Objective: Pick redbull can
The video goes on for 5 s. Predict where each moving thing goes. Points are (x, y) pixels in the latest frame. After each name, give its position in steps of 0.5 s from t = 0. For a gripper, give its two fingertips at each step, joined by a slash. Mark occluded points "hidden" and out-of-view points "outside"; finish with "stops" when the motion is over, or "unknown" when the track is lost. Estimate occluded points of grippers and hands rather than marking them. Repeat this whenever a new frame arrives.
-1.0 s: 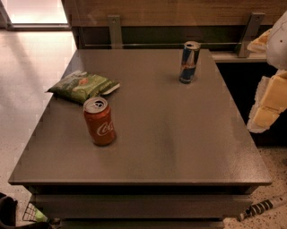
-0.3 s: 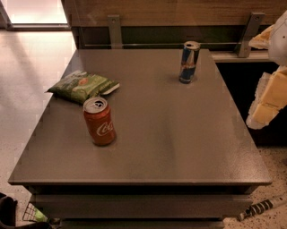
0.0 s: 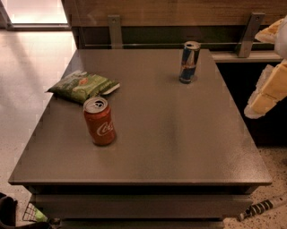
robot gripper: (248, 114)/(257, 37) (237, 91)/(263, 30) (212, 68)/(248, 24) (192, 66)/(228, 31) (185, 67)/(219, 34) (181, 69)/(214, 38) (178, 72)/(211, 44) (178, 65)/(198, 48) (180, 60)/(187, 51) (179, 60)/(186, 51) (178, 59)/(185, 51)

